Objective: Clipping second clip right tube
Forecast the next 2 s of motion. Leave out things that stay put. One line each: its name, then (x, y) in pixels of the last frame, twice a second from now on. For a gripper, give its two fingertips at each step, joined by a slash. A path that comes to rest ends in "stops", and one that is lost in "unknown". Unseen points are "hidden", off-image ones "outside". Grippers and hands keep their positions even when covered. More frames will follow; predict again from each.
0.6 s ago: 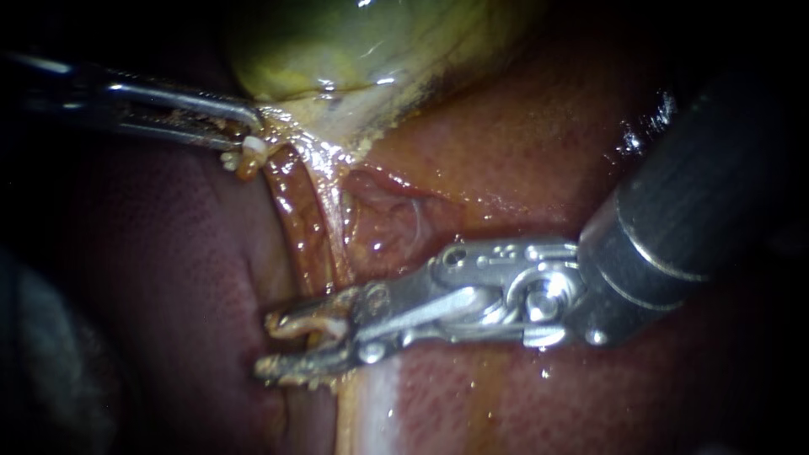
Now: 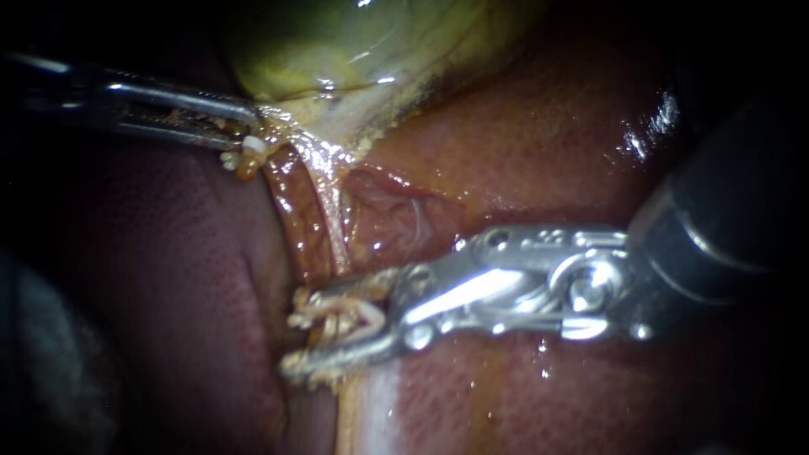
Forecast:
white surgical clip: (340, 327) (421, 268) (406, 272) (349, 283) (322, 291)
right gripper: (295, 307)/(282, 368) (375, 244)/(359, 303) (365, 252)/(349, 305) (316, 266)/(297, 312) (283, 275)/(270, 320)

